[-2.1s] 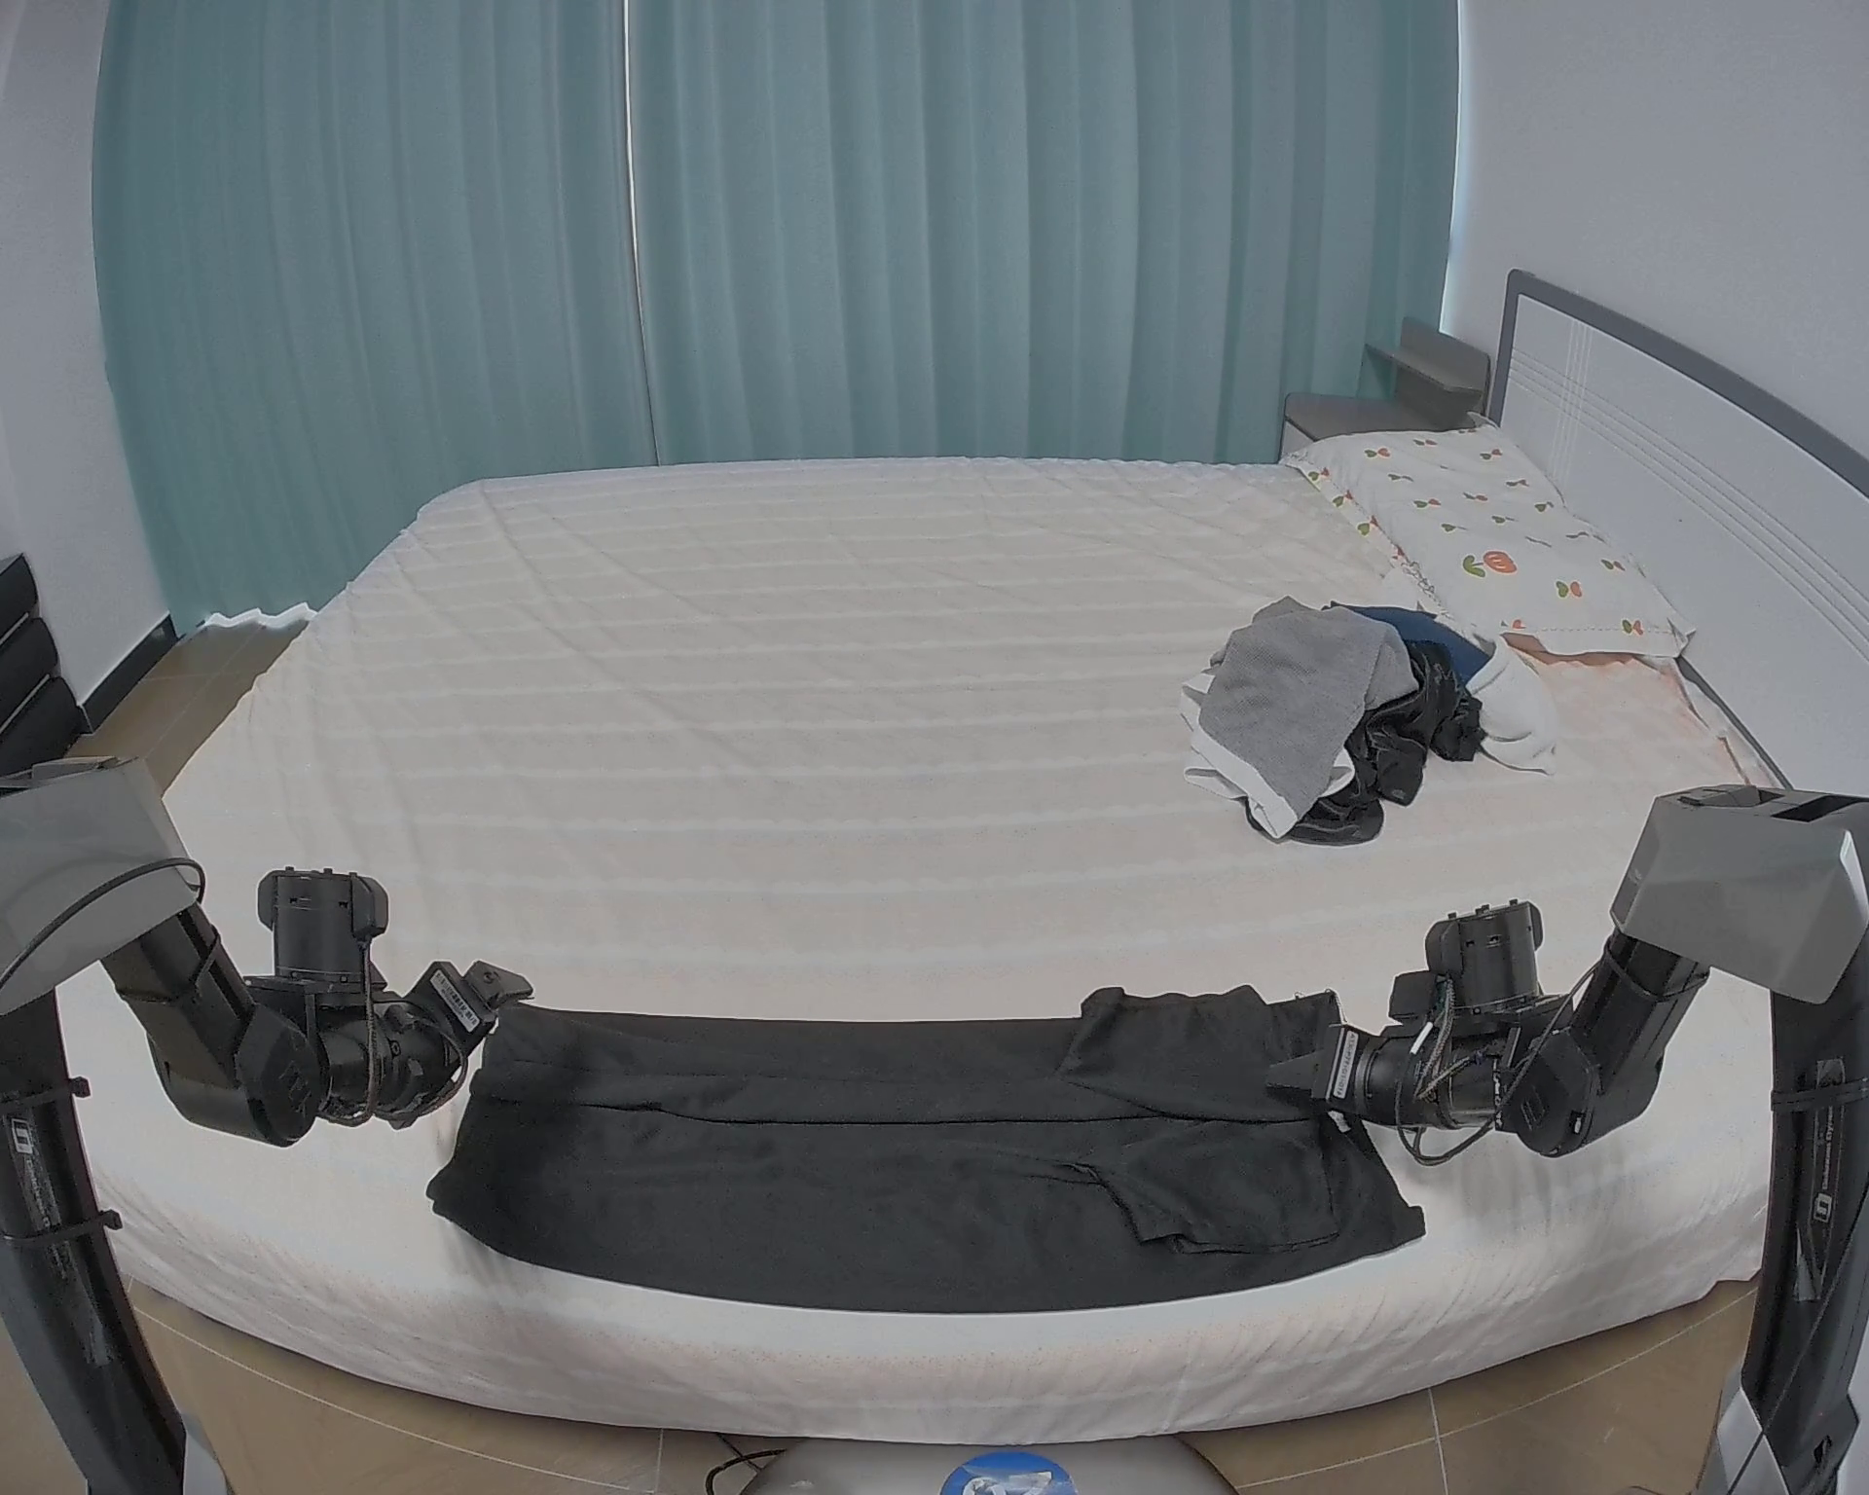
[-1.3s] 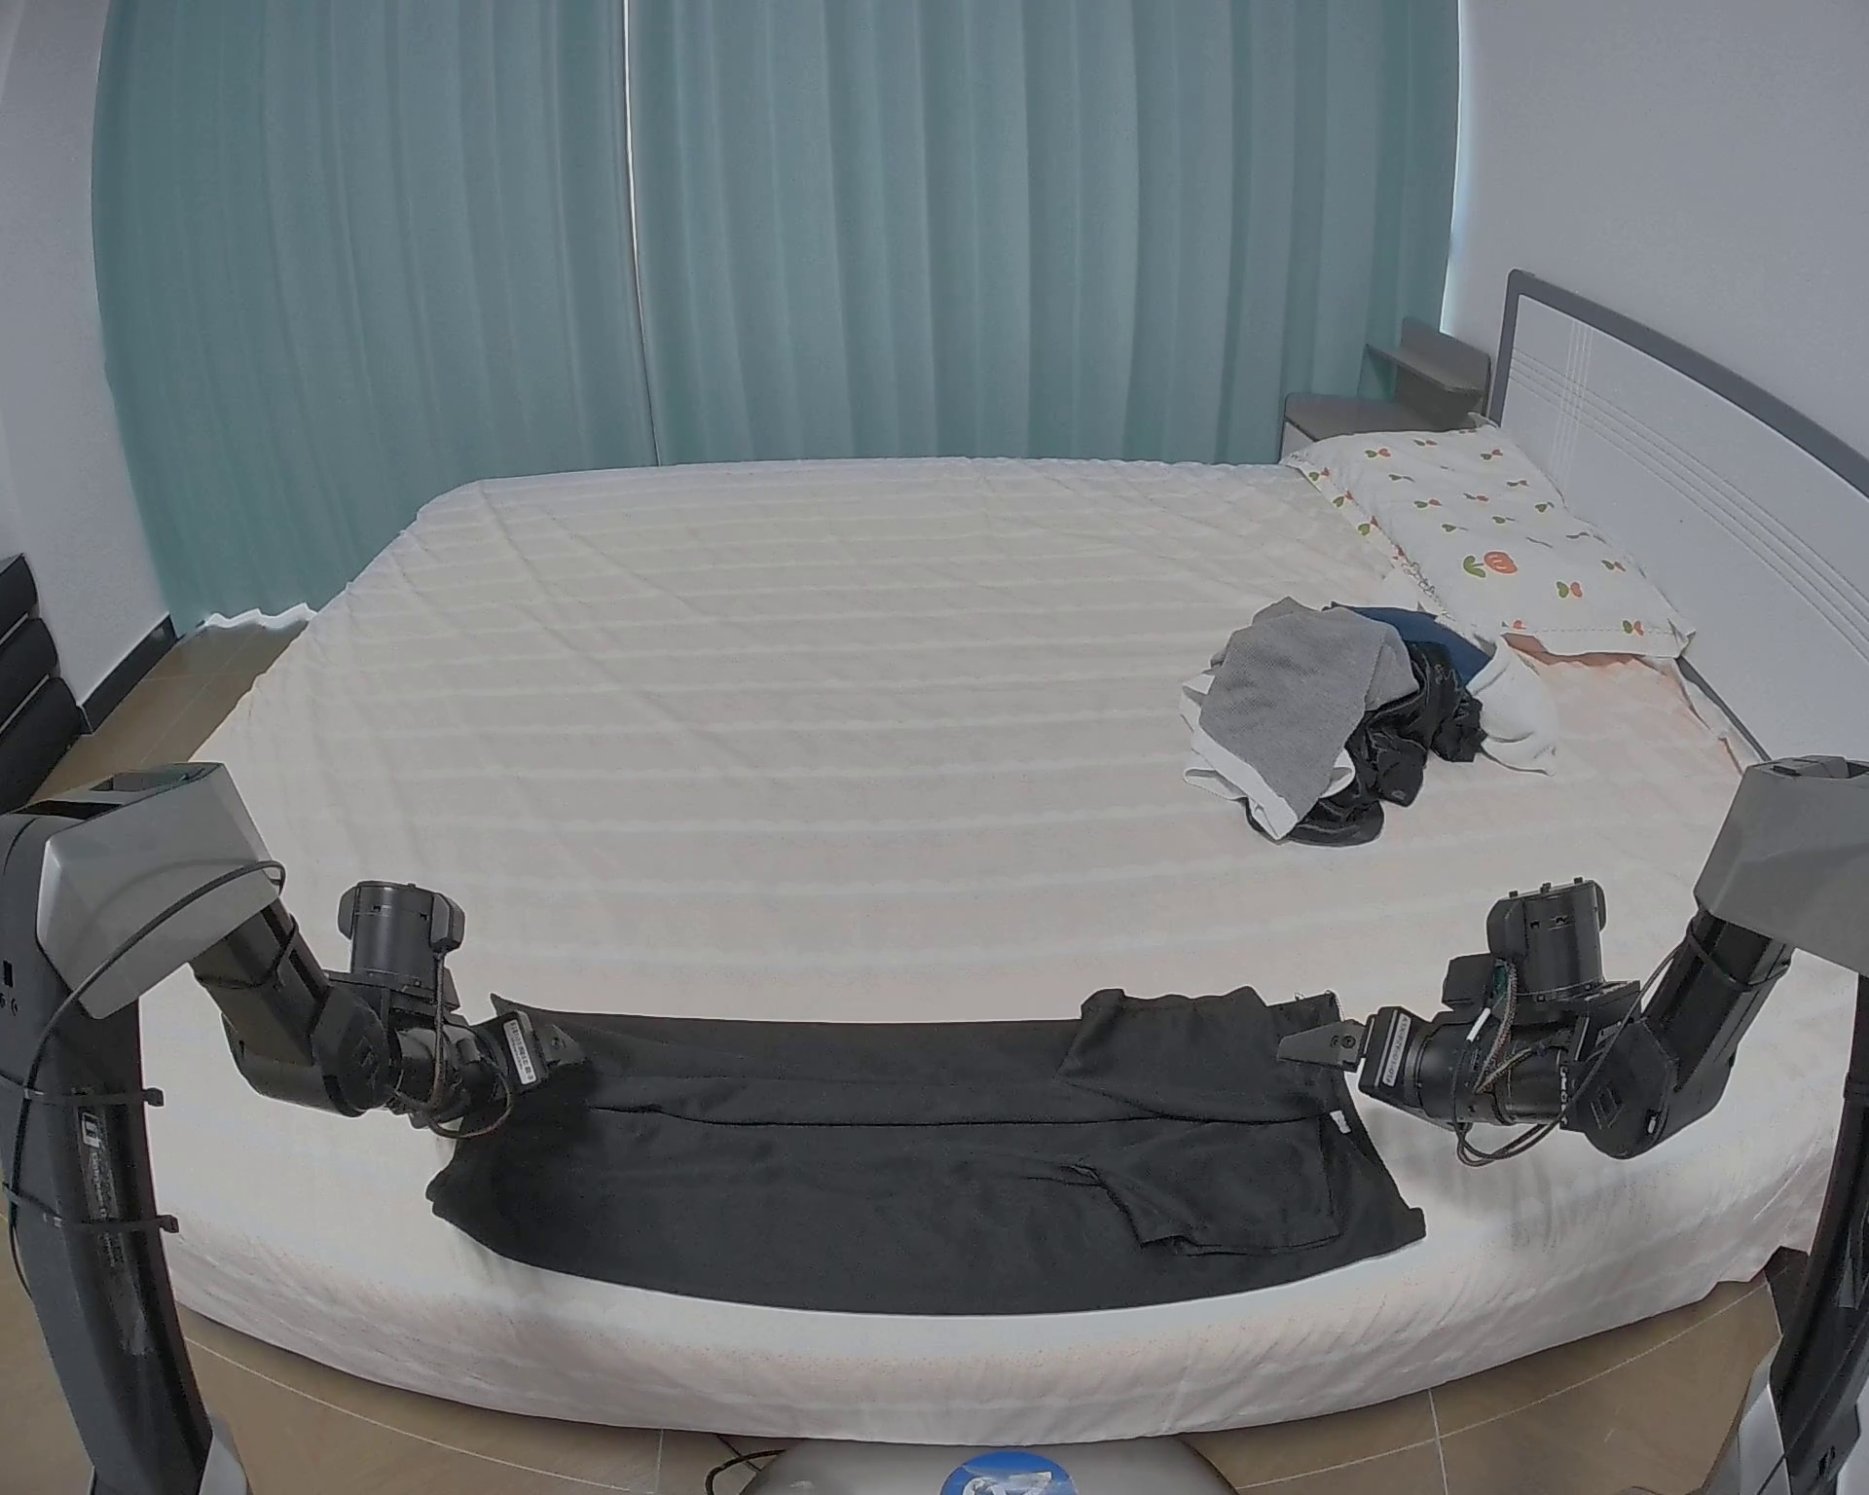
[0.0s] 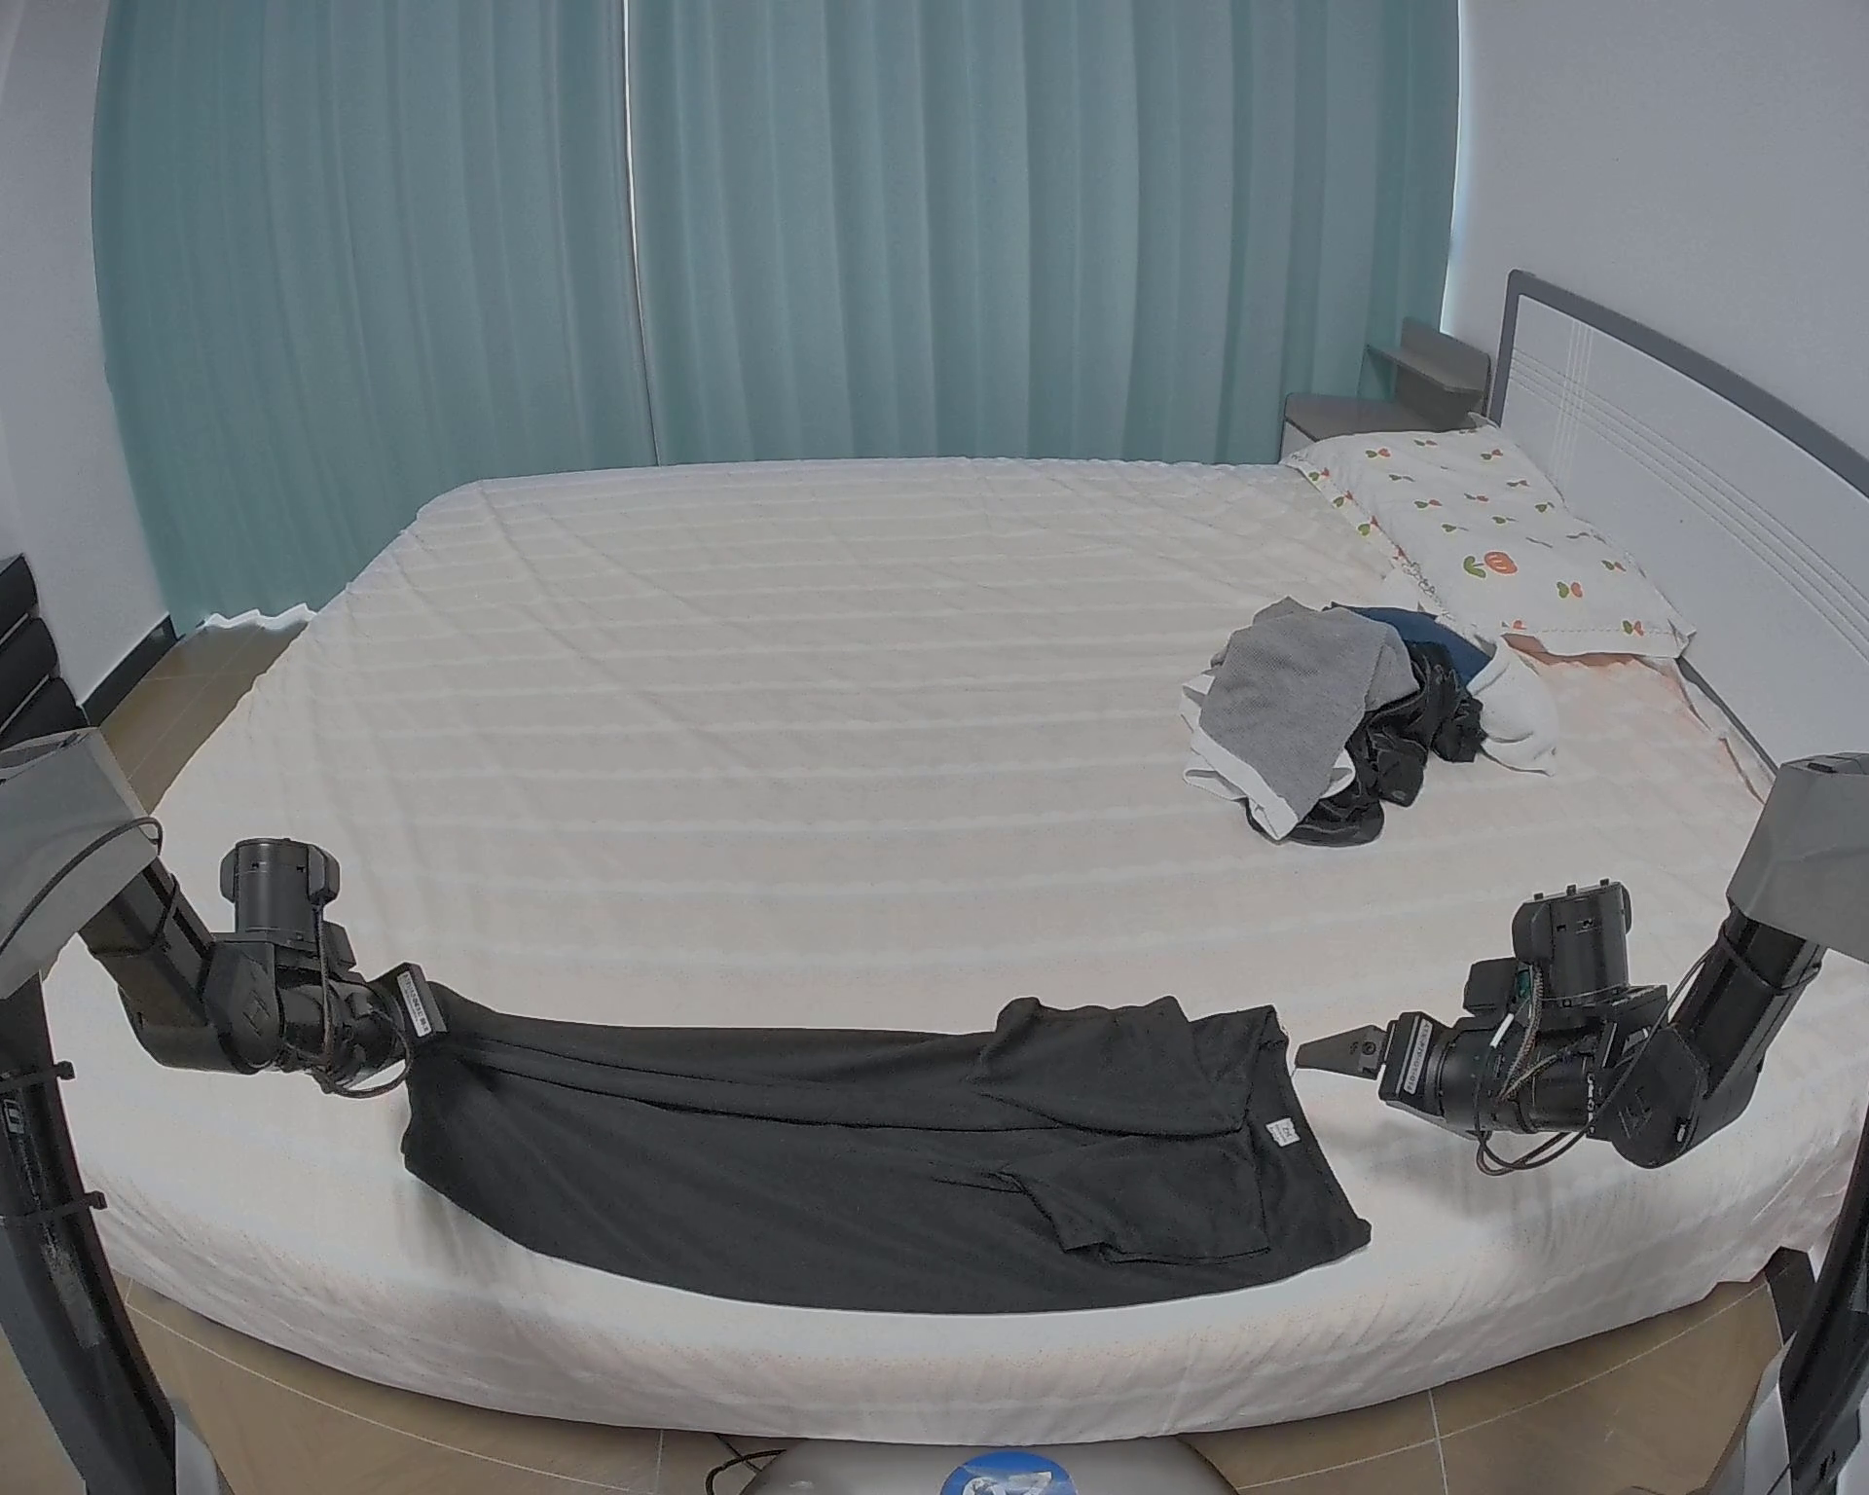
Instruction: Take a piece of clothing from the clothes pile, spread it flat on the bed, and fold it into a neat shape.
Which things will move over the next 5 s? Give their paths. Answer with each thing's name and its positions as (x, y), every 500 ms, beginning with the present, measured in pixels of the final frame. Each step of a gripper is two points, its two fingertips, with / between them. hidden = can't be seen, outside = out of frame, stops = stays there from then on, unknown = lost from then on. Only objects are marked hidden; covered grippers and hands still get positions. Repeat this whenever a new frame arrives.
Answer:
black T-shirt: (882, 1156) (873, 1158) (867, 1161) (842, 1169) (806, 1181) (806, 1182) (806, 1174) (809, 1141) (861, 1139) (974, 1143) (1090, 1147)
robot's left gripper: (426, 1033)/(434, 1029) (513, 1031)/(522, 1025) (709, 987)/(720, 980) (873, 1011)/(885, 1004) (900, 1072)/(983, 1017) (770, 1110)/(887, 1010) (634, 1140)/(719, 1024) (601, 1122)/(677, 1000) (579, 1106)/(647, 981) (560, 1099)/(624, 974) (556, 1106)/(618, 981)
robot's right gripper: (1305, 1045)/(1392, 1088) (1310, 1027)/(1392, 1078) (1312, 1027)/(1393, 1081) (1299, 1025)/(1381, 1078) (1268, 1042)/(1352, 1094) (1257, 1046)/(1341, 1101) (1246, 1057)/(1333, 1109) (1239, 1060)/(1332, 1111) (1208, 1025)/(1318, 1066) (1112, 1018)/(1237, 1029) (1104, 1063)/(1231, 1048)

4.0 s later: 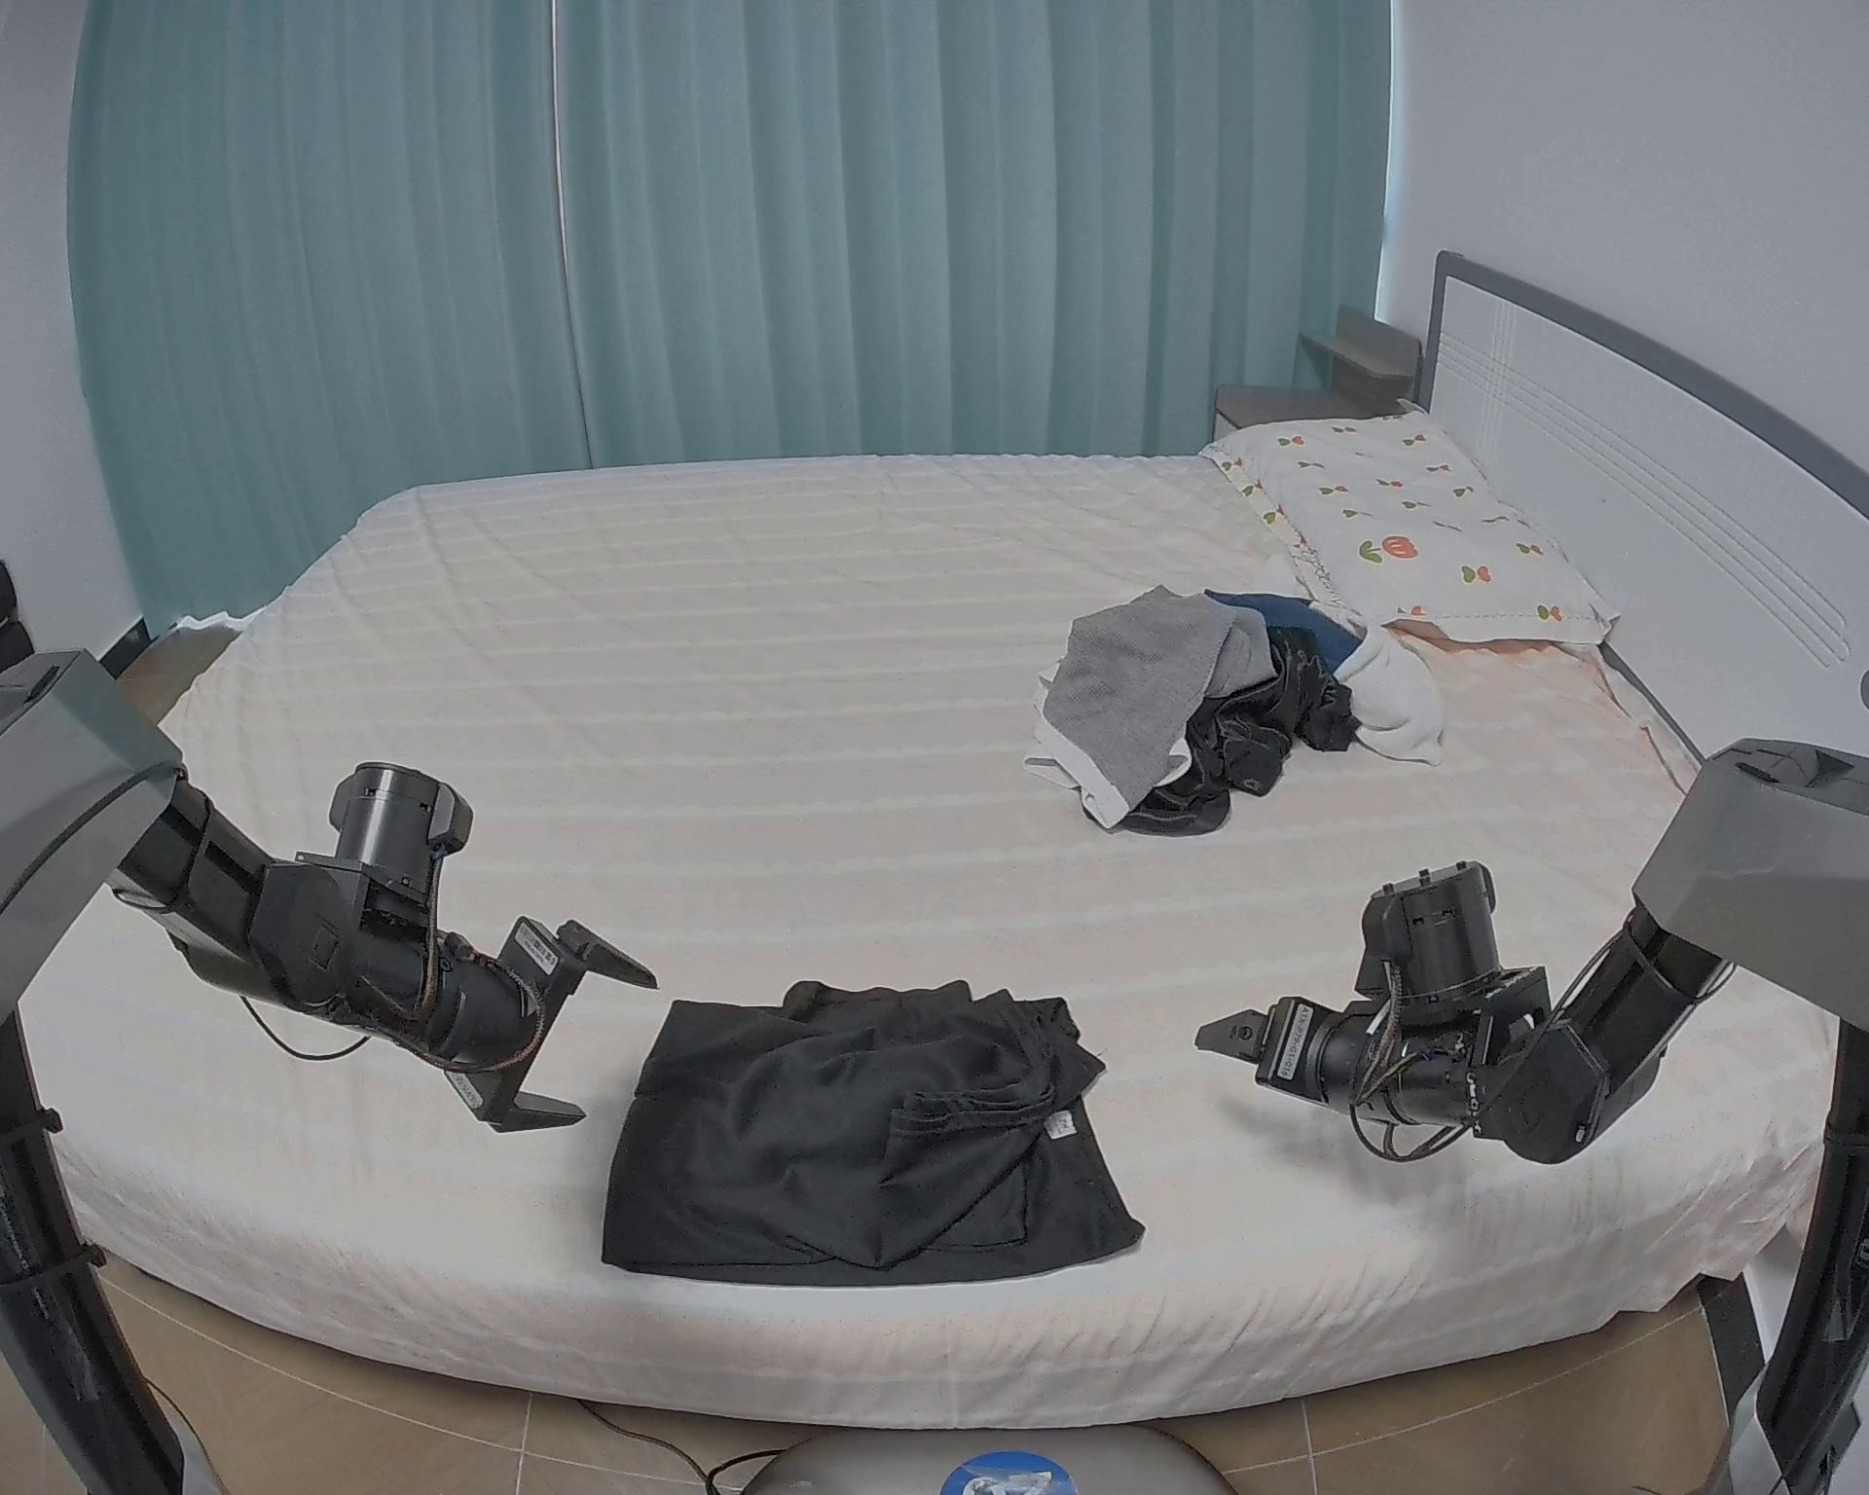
black T-shirt: (864, 1139) (981, 1143) (1098, 1148) stops
robot's right gripper: (1204, 1023)/(1315, 1063) (1108, 1021)/(1233, 1031) (1103, 1067)/(1230, 1050) (1217, 1102)/(1224, 1101) (1261, 1086)/(1267, 1085) (1213, 1009)/(1327, 1021) (1180, 1017)/(1267, 1047) (1224, 1001)/(1229, 1004) (1196, 1002)/(1302, 1025) (1190, 1100)/(1289, 1072) (1265, 1122)/(1271, 1120)

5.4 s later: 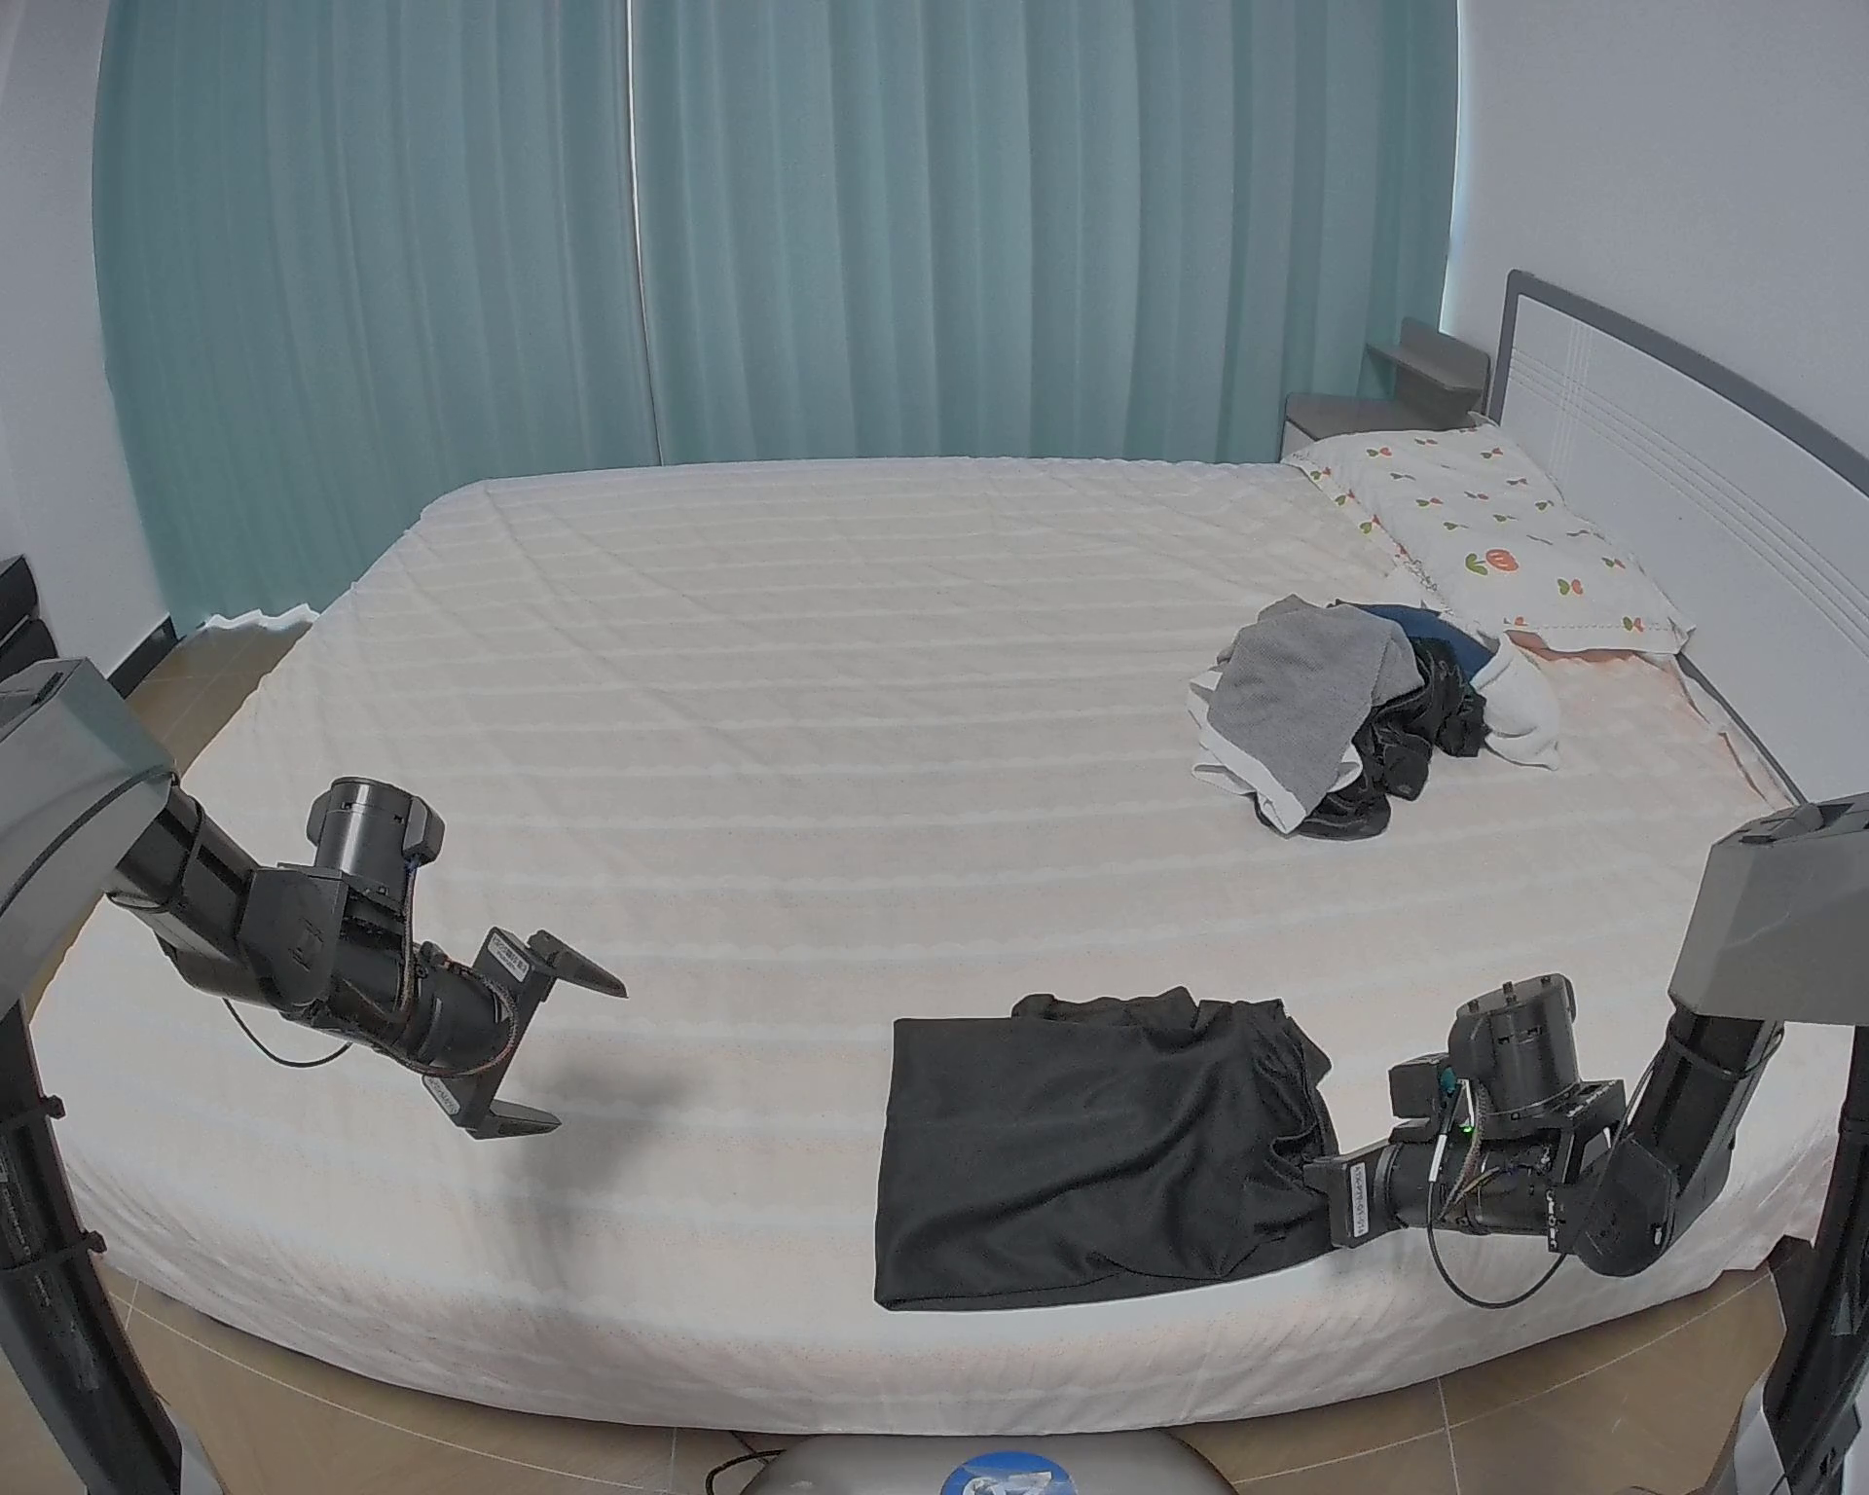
robot's right gripper: (1314, 1158)/(1320, 1156) (1298, 1213)/(1408, 1176) (1290, 1064)/(1389, 1079) (1237, 956)/(1317, 1011) (1254, 1002)/(1268, 1014) (1294, 985)/(1297, 989) (1317, 994)/(1321, 997) (1310, 983)/(1370, 1043) (1278, 1091)/(1365, 1132) (1325, 1183)/(1331, 1185) (1360, 1219)/(1366, 1219)

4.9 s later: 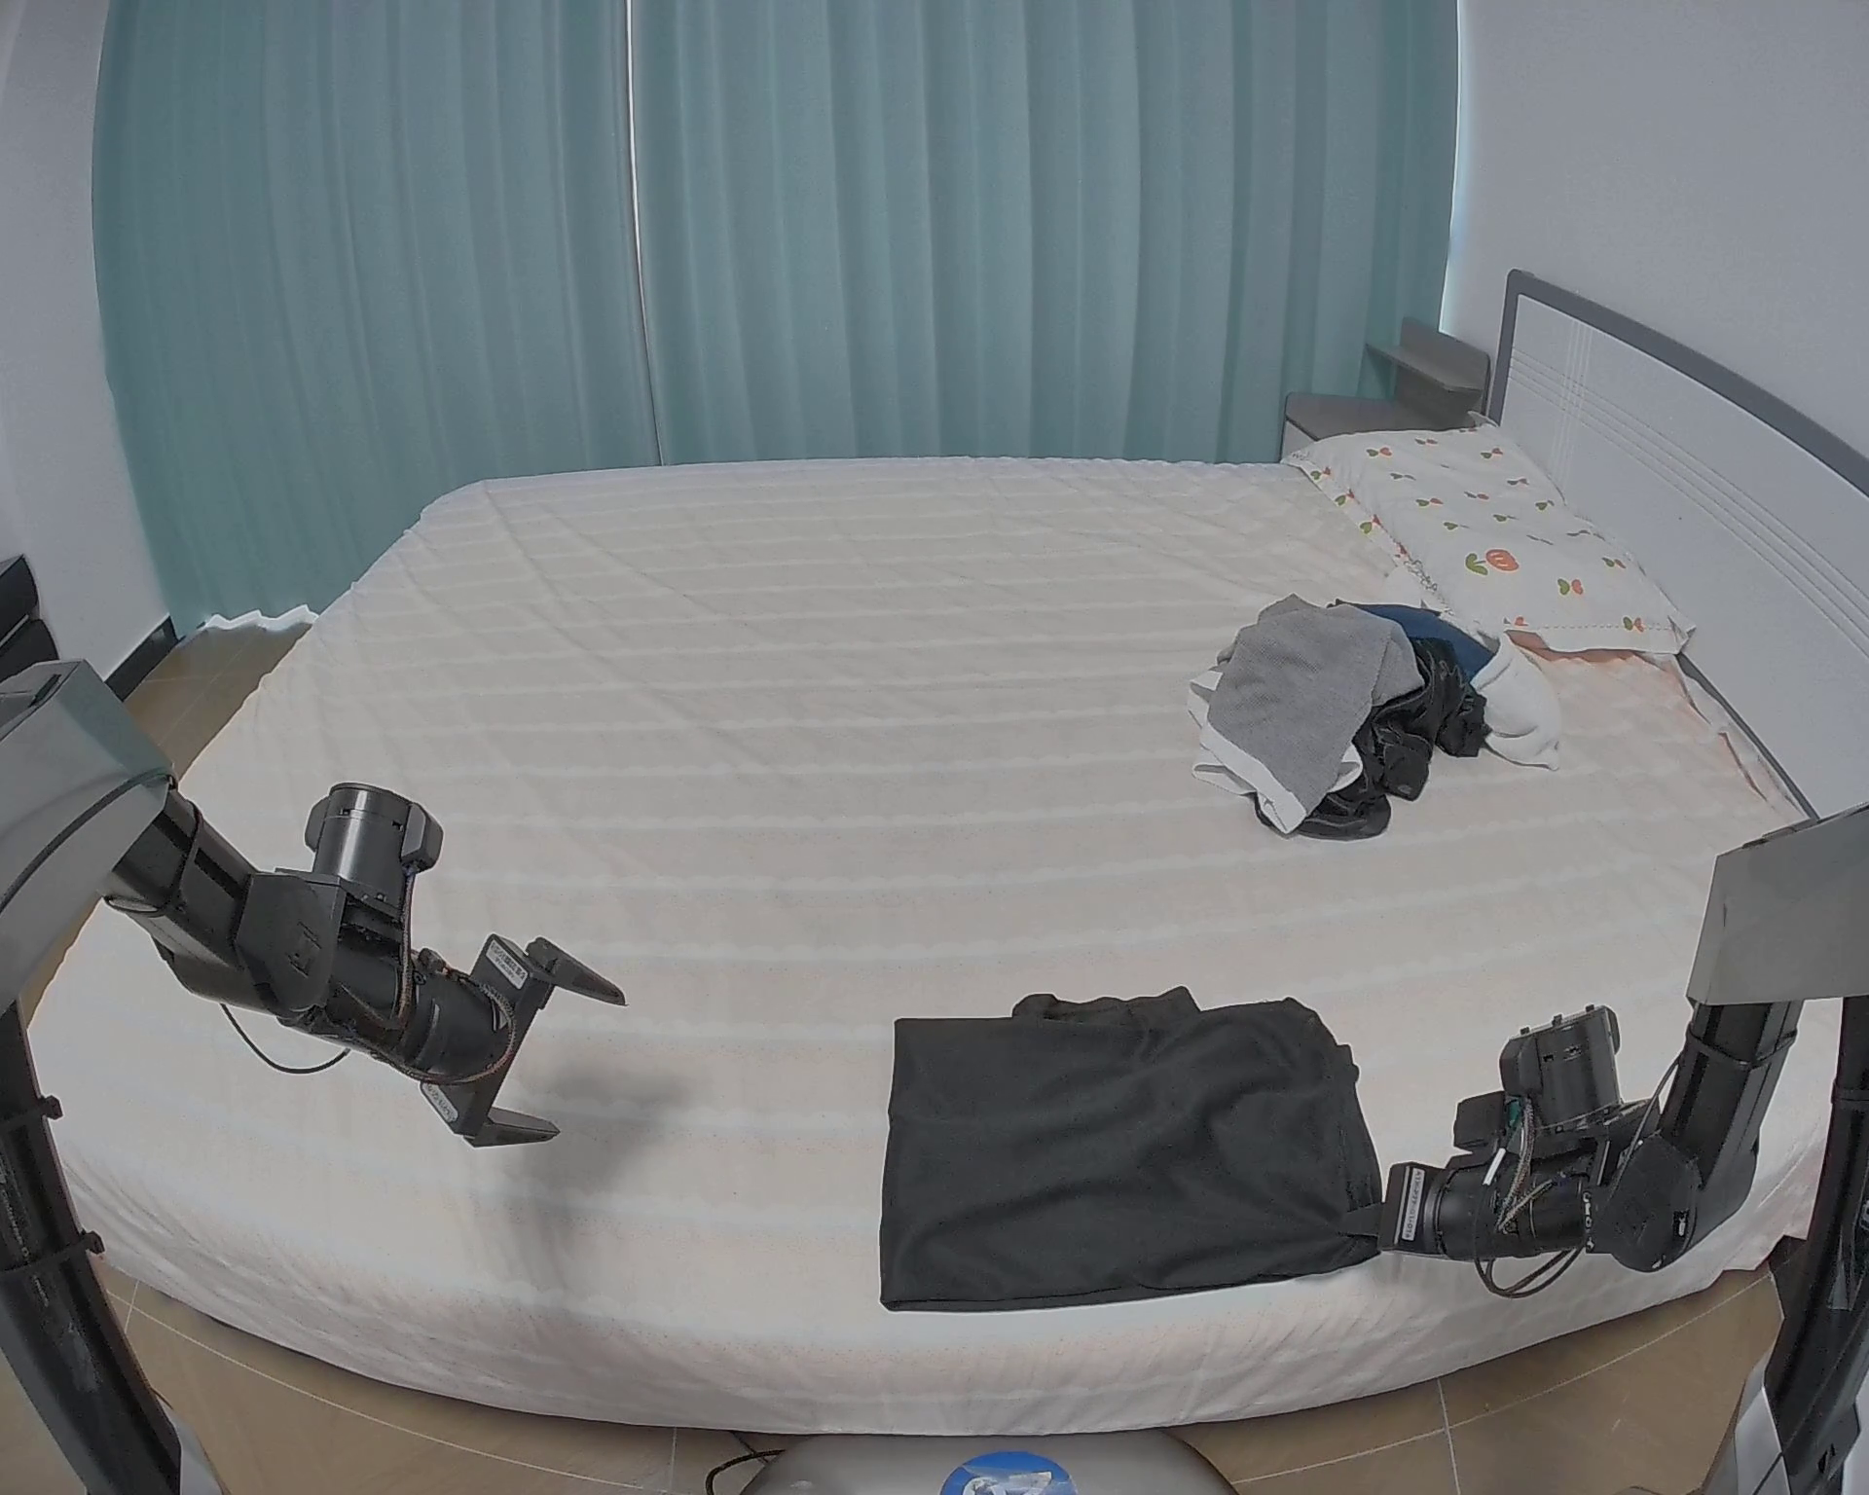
black T-shirt: (1124, 1150) (1133, 1153) (1133, 1153) (1133, 1153) (1134, 1153) (1136, 1153) (1136, 1153) (1117, 1157) (1068, 1164) (1020, 1172) (1010, 1174)
robot's left gripper: (556, 1123)/(620, 999) (555, 1123)/(619, 999) (555, 1123)/(619, 999) (556, 1124)/(620, 1000) (556, 1125)/(620, 1001) (556, 1126)/(621, 1002) (556, 1128)/(621, 1004) (591, 1120)/(655, 989) (660, 1123)/(736, 994) (690, 1140)/(803, 1062) (758, 1158)/(883, 1118)
robot's right gripper: (1352, 1214)/(1357, 1215) (1334, 1207)/(1413, 1217) (1311, 992)/(1391, 1044) (1286, 974)/(1328, 1014) (1324, 975)/(1328, 979) (1343, 975)/(1346, 980) (1333, 927)/(1395, 1007) (1369, 890)/(1432, 975) (1364, 896)/(1429, 980) (1348, 909)/(1416, 989) (1329, 905)/(1398, 983)

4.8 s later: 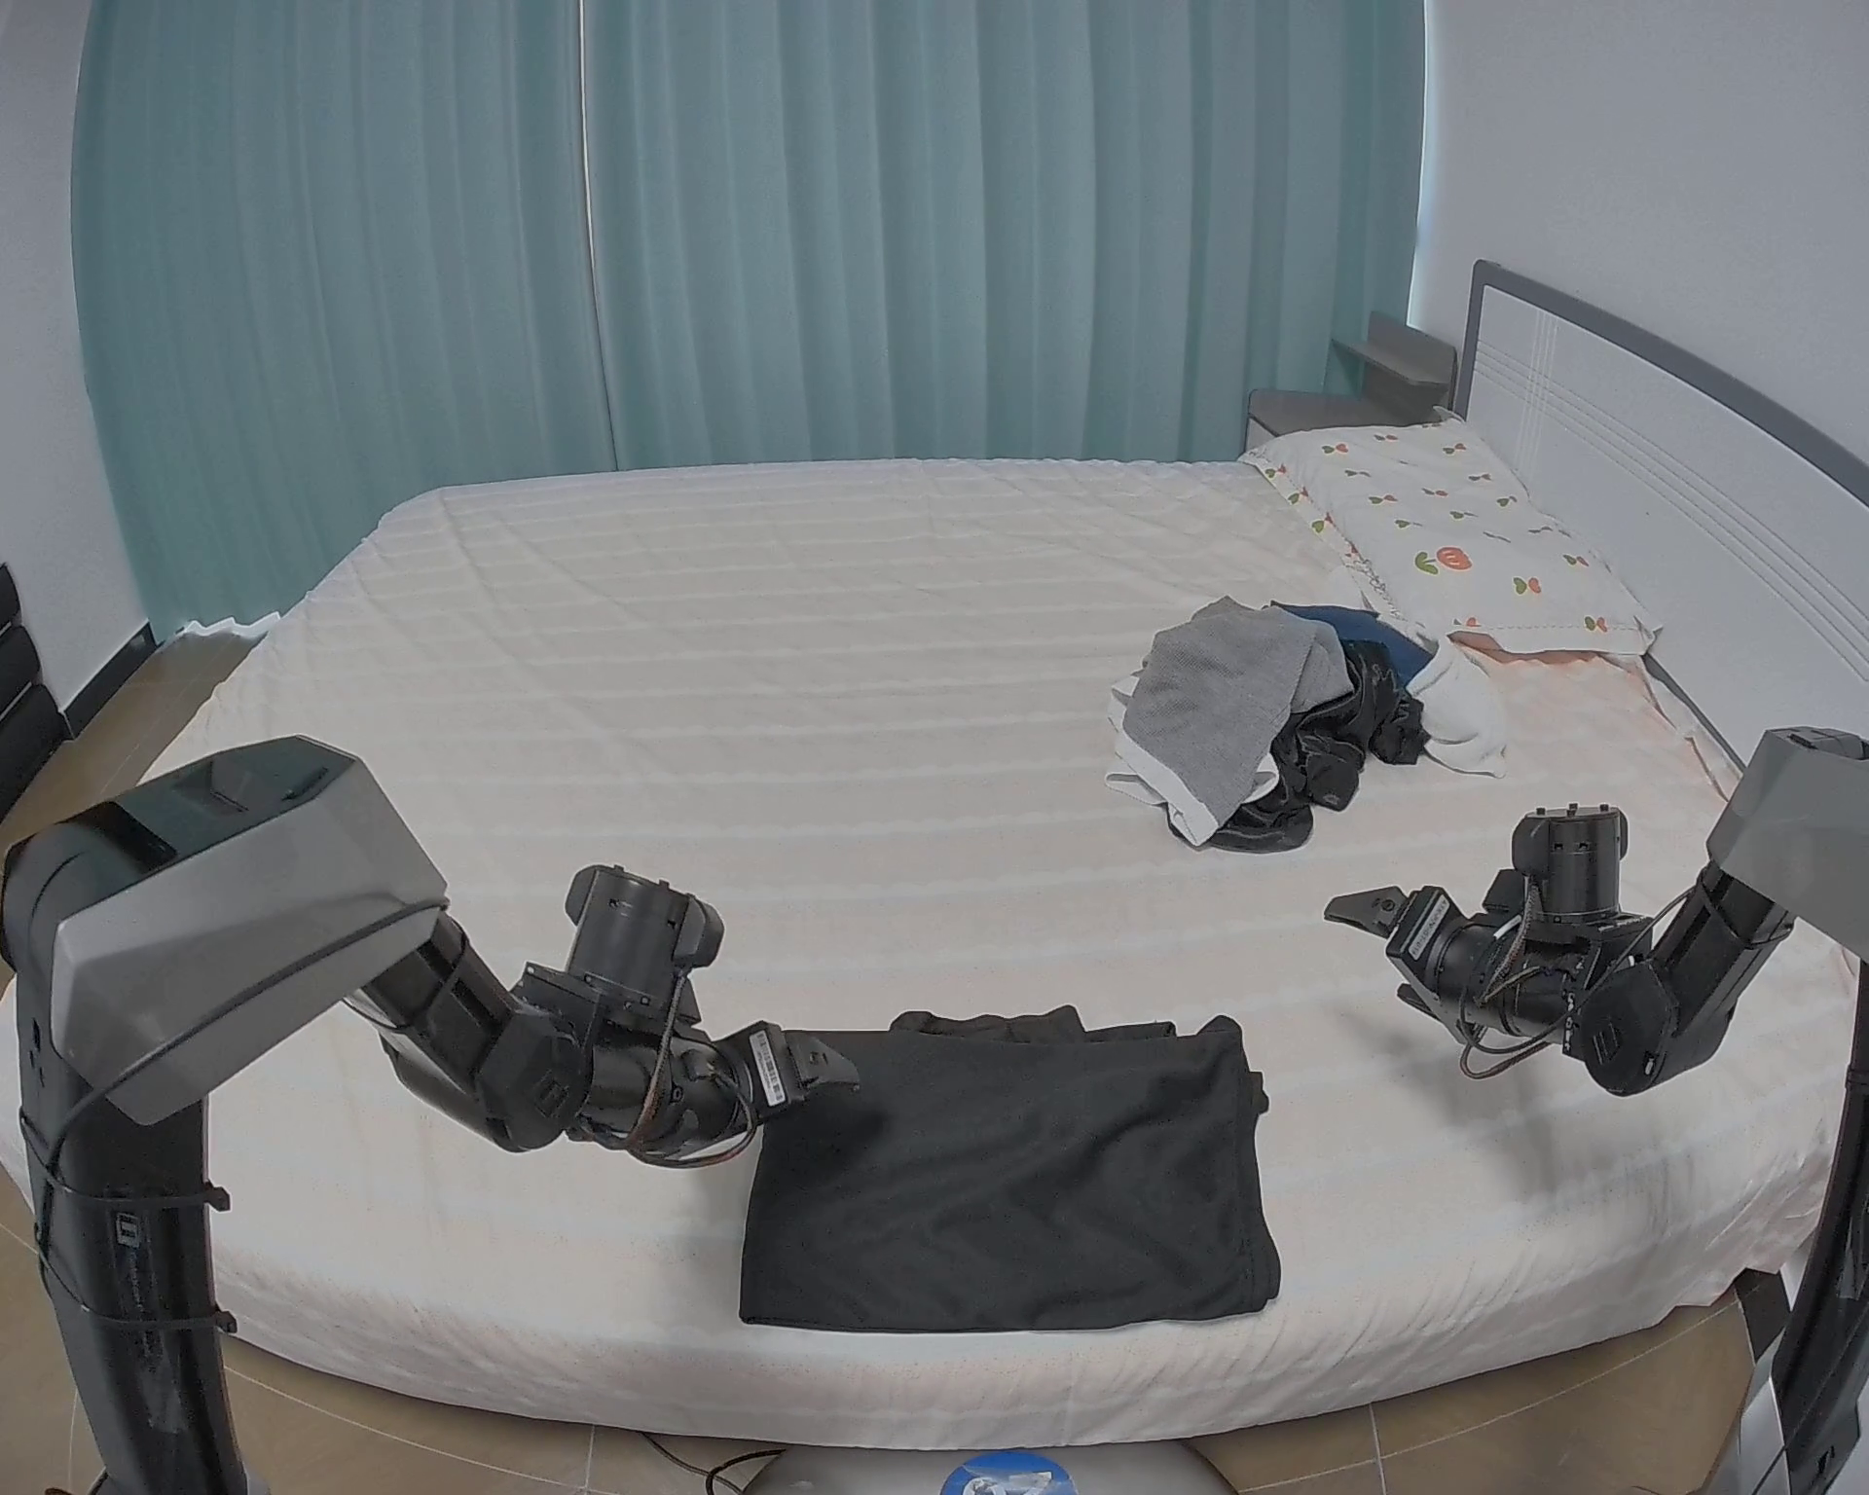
black T-shirt: (1010, 1174) (1009, 1174) (1008, 1174) (1004, 1175) (985, 1179) (905, 1186) (888, 1191) (902, 1209) stops
robot's left gripper: (733, 1131)/(853, 1083) (756, 1163)/(882, 1130) (814, 1143)/(827, 1139) (801, 1136)/(809, 1133) (764, 1129)/(772, 1125) (682, 1130)/(690, 1126) (661, 1130)/(669, 1125) (602, 1154)/(707, 1087) (490, 1028)/(596, 950) (226, 915)/(332, 846) (57, 1011)/(157, 992)
robot's right gripper: (1333, 901)/(1402, 981) (1328, 905)/(1397, 984) (1328, 912)/(1397, 990) (1328, 913)/(1398, 992) (1325, 915)/(1395, 993) (1309, 918)/(1381, 995) (1307, 918)/(1379, 996) (1312, 922)/(1384, 999) (1414, 885)/(1490, 961) (1649, 922)/(1732, 942) (1744, 1179)/(1835, 1140)

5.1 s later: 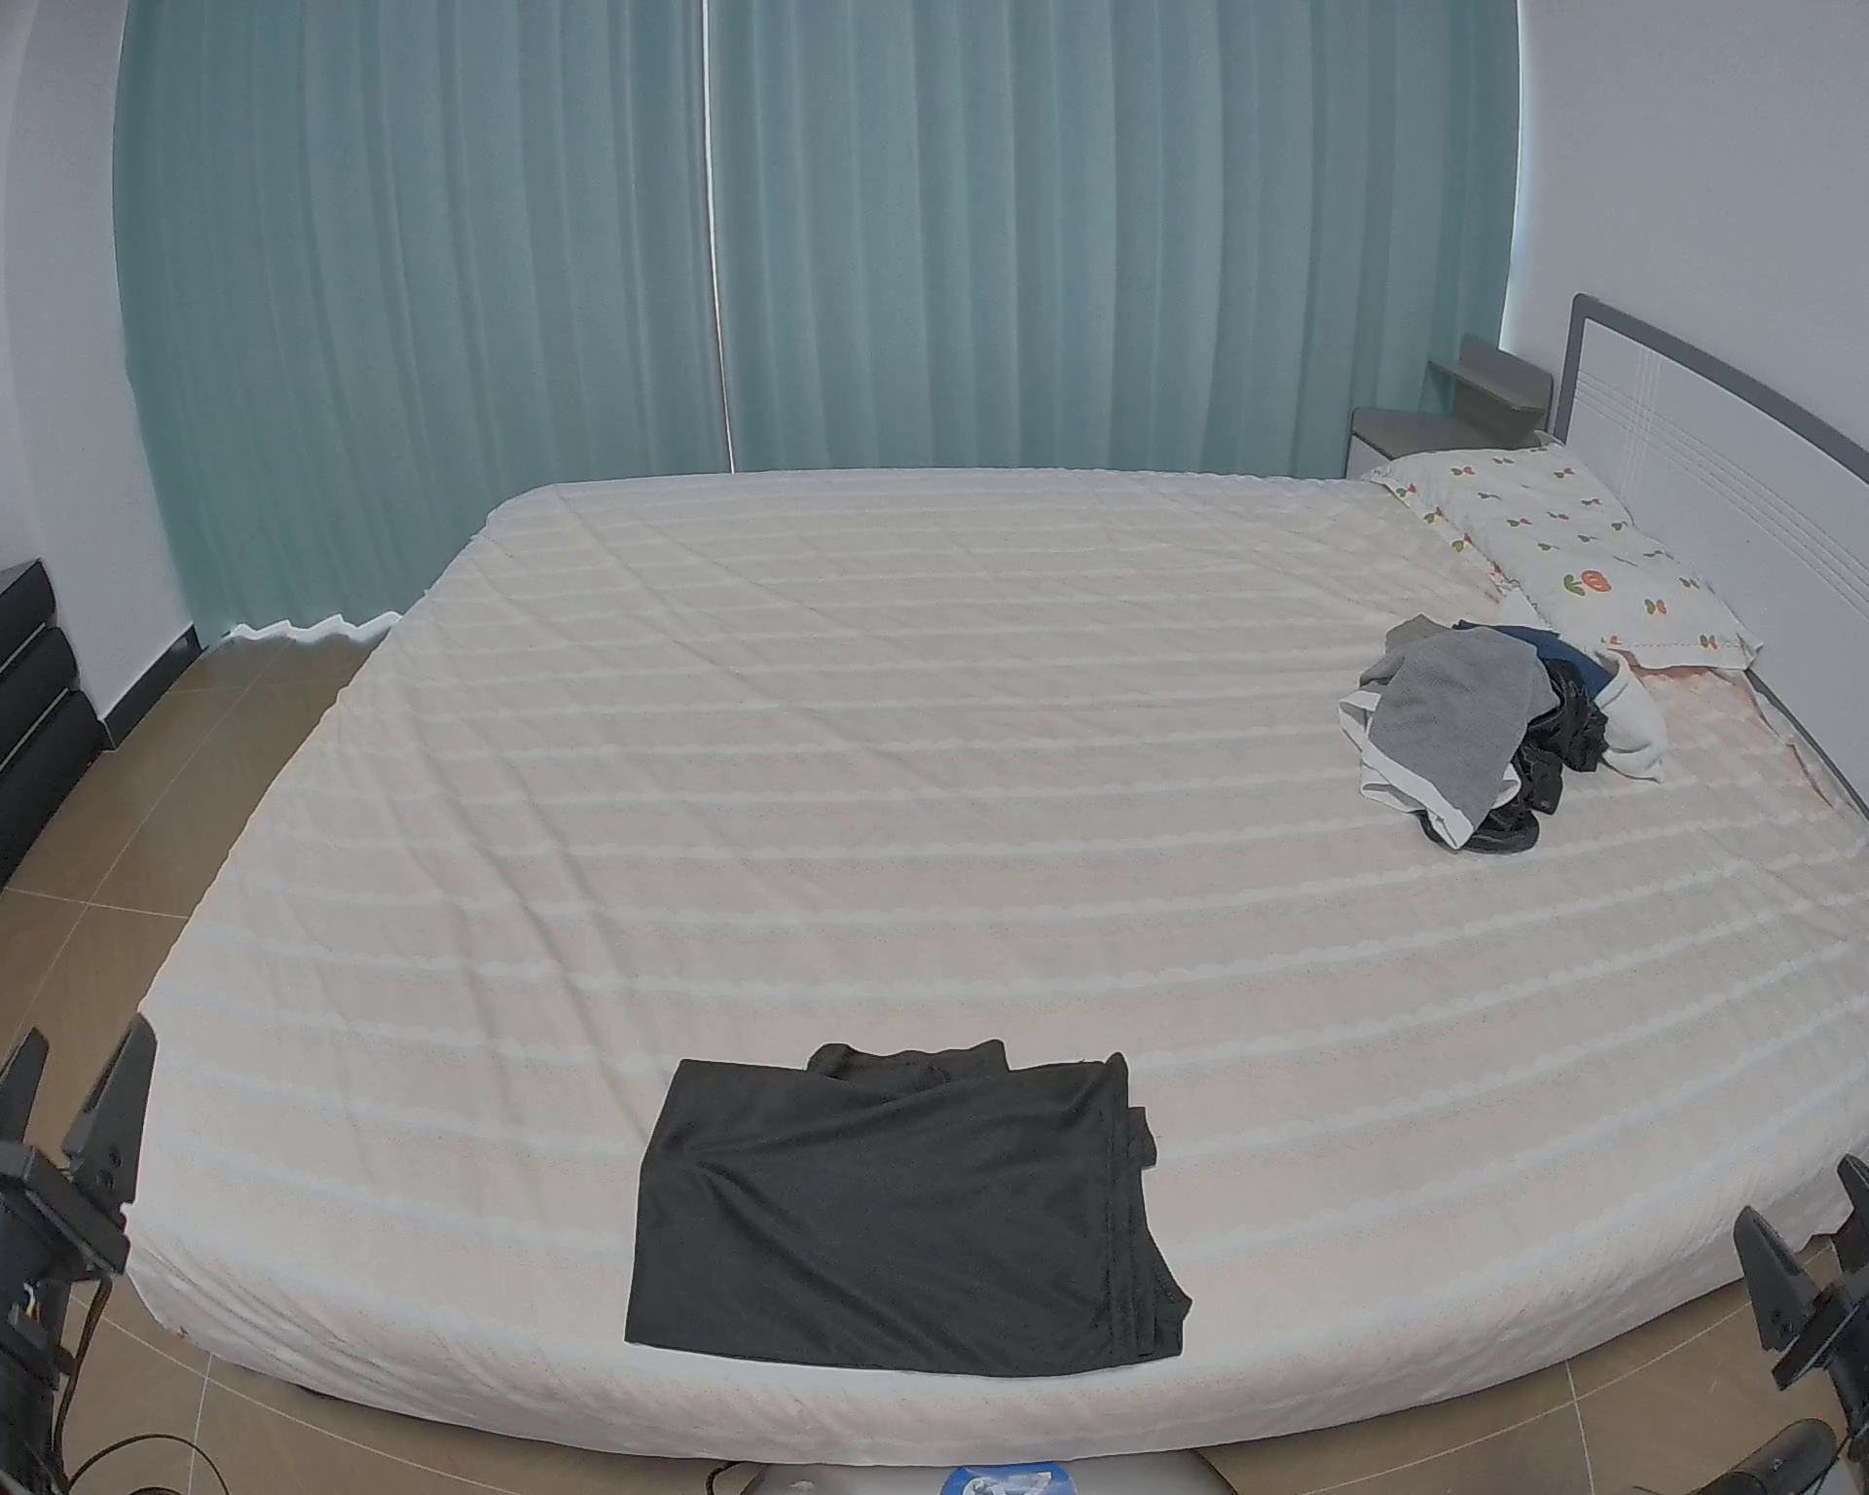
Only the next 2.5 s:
robot's left gripper: (35, 1045)/(136, 1036) (56, 1219)/(174, 1258) (64, 1228)/(186, 1275) (51, 1223)/(180, 1281) (70, 1236)/(191, 1290) (93, 1246)/(225, 1320)
robot's right gripper: (1754, 1209)/(1849, 1162) (1747, 1267)/(1853, 1172) (1768, 1245)/outside (1786, 1224)/outside (1709, 1291)/(1823, 1183) (1729, 1282)/(1829, 1202)

